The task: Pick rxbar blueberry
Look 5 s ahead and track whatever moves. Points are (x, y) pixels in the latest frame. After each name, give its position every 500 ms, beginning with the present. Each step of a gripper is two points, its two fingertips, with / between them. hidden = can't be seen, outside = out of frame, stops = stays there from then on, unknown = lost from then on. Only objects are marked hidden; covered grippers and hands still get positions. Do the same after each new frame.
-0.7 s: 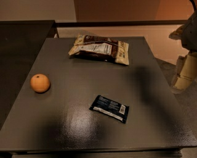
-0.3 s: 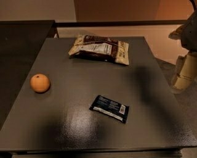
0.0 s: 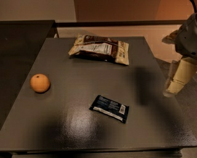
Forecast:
dark blue snack bar: (110, 109) (110, 109) (110, 109) (110, 109) (110, 109) (110, 109) (110, 109) (109, 107) (109, 104) (108, 100) (108, 93)
robot gripper: (163, 41)/(166, 95) (146, 53)/(150, 106) (133, 62)/(135, 116) (124, 70)/(125, 123) (119, 76)/(119, 127) (115, 81)/(115, 124) (111, 87)/(111, 122) (108, 92)/(108, 117) (107, 95)/(107, 112) (107, 93)/(108, 107) (107, 85)/(107, 98)

